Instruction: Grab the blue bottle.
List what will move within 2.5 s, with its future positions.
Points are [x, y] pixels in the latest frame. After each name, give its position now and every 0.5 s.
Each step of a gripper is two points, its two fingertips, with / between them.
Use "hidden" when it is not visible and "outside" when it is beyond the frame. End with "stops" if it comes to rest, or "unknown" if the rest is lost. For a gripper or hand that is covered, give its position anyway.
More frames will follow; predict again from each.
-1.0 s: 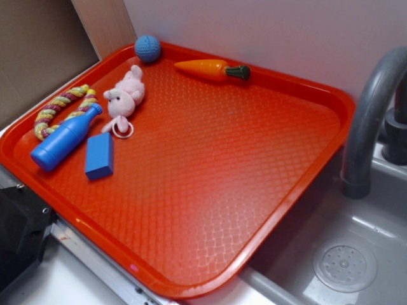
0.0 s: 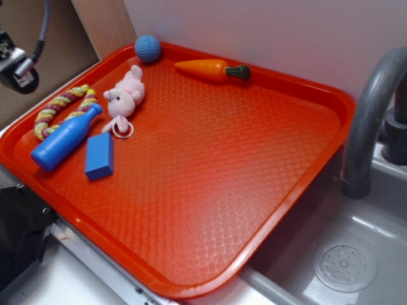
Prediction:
blue plastic bottle: [65, 139] [64, 138] [63, 137] [63, 137] [64, 138] [51, 88]
multicolored rope toy: [65, 111] [65, 110] [66, 110] [67, 110] [72, 108] [73, 107]
robot's right gripper: outside/[27, 77] [24, 97]/[52, 113] [36, 127]/[61, 145] [51, 138]/[76, 159] [55, 137]/[74, 153] [48, 74]/[68, 90]

